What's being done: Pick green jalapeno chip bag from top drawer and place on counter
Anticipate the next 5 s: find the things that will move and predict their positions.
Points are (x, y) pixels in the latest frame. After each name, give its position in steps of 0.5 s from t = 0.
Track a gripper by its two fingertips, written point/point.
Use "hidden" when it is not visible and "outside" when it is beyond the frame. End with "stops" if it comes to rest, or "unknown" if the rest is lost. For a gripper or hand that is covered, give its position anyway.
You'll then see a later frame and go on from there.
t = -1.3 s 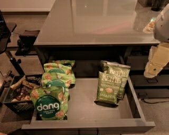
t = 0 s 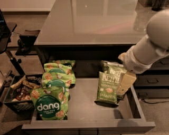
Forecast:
robot gripper: (119, 94)/(119, 57) (117, 96)/(118, 61) (116, 97)/(118, 63) (115, 96)/(120, 66) (113, 94)/(120, 67) (111, 91)/(118, 69) (109, 91)/(116, 69) (108, 91)/(114, 73) (106, 92)/(112, 76) (108, 87)/(111, 79) (109, 85)/(111, 81)

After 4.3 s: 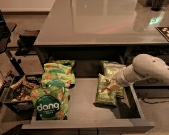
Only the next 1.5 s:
green Kettle jalapeno chip bag: (106, 90) (107, 90) (109, 91) (109, 87)
robot gripper: (107, 88)/(111, 79) (108, 86)/(111, 80) (111, 86)/(113, 82) (113, 84)/(115, 79)

